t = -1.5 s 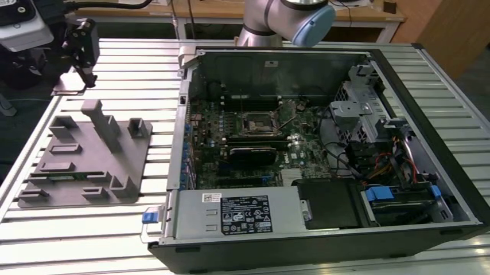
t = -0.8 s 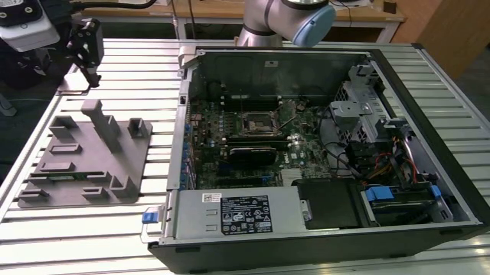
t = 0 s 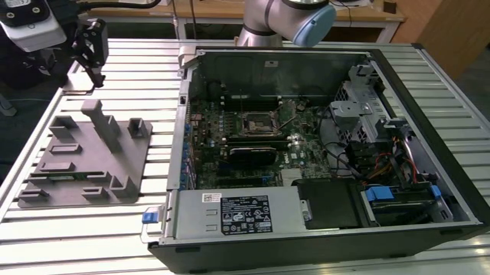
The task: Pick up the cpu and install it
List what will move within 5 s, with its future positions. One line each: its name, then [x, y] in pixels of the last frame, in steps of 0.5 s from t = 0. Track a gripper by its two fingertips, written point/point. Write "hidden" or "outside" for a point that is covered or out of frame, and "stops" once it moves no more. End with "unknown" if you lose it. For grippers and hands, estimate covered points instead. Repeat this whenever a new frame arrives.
silver square CPU: [79, 83] [81, 83] [83, 83] [85, 83] [87, 83] [89, 83] [91, 83] [93, 83] [96, 83] [99, 83] [101, 83]
gripper: [98, 83]/[69, 84] [101, 83]/[71, 84] [103, 83]/[74, 84] [105, 83]/[76, 84] [107, 83]/[78, 84] [109, 83]/[80, 84] [111, 83]/[82, 84] [113, 83]/[84, 84] [116, 83]/[87, 84] [118, 83]/[89, 84] [120, 83]/[91, 84]

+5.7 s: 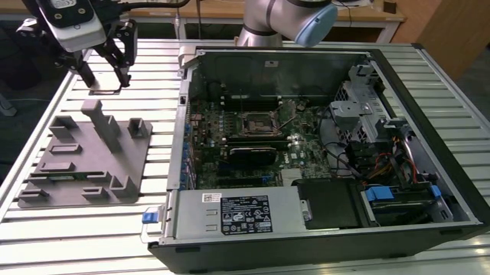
silver square CPU: [105, 83] [108, 83] [111, 83] [116, 83] [120, 83] [124, 83] [128, 83] [133, 82] [139, 82] [144, 82] [150, 82]
gripper: [124, 83]/[95, 84] [126, 83]/[97, 84] [130, 83]/[101, 84] [134, 83]/[106, 84] [139, 83]/[110, 84] [143, 83]/[114, 84] [146, 83]/[118, 83] [152, 83]/[123, 83] [157, 83]/[129, 83] [162, 83]/[133, 83] [167, 83]/[139, 83]

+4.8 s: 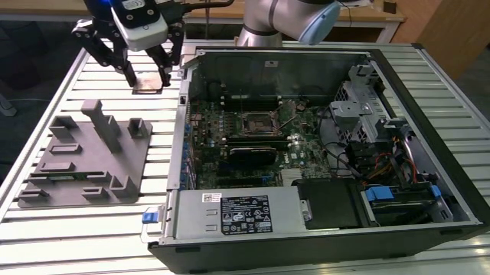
silver square CPU: [148, 82] [152, 82] [157, 82] [162, 82] [167, 82] [171, 82] [176, 83] [180, 83] [184, 83] [188, 83] [194, 84]
gripper: [165, 83]/[137, 83] [170, 83]/[142, 83] [174, 83]/[146, 83] [179, 83]/[150, 83] [183, 83]/[155, 83] [188, 82]/[160, 83] [192, 82]/[164, 83] [195, 82]/[168, 83] [199, 83]/[172, 83] [203, 84]/[176, 84] [209, 84]/[182, 84]

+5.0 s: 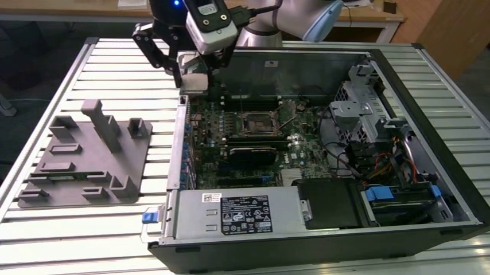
silver square CPU: [194, 84] [200, 85] [205, 85] [210, 85] [213, 85] [216, 84] [220, 84] [224, 84] [228, 84] [231, 84] [236, 84]
gripper: [209, 84]/[182, 84] [215, 85]/[188, 85] [219, 85]/[192, 85] [223, 85]/[197, 86] [226, 85]/[201, 85] [229, 85]/[204, 85] [233, 84]/[208, 85] [236, 84]/[212, 85] [240, 84]/[215, 85] [243, 84]/[219, 84] [247, 84]/[224, 85]

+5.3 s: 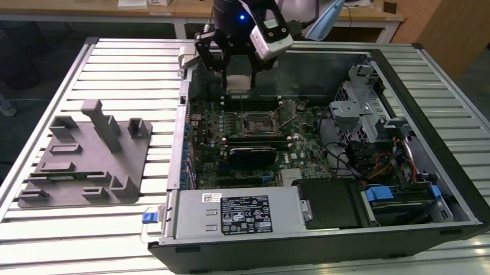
silver square CPU: [238, 84] [242, 85] [246, 85] [249, 86] [251, 87] [253, 88] [255, 89] [260, 92] [264, 95] stops
gripper: [250, 85]/[227, 85] [255, 85]/[231, 85] [258, 86]/[235, 86] [259, 86]/[235, 86] [260, 86]/[237, 87] [263, 88]/[240, 88] [266, 89]/[243, 90] [268, 91]/[246, 91] [275, 95]/[252, 95] stops

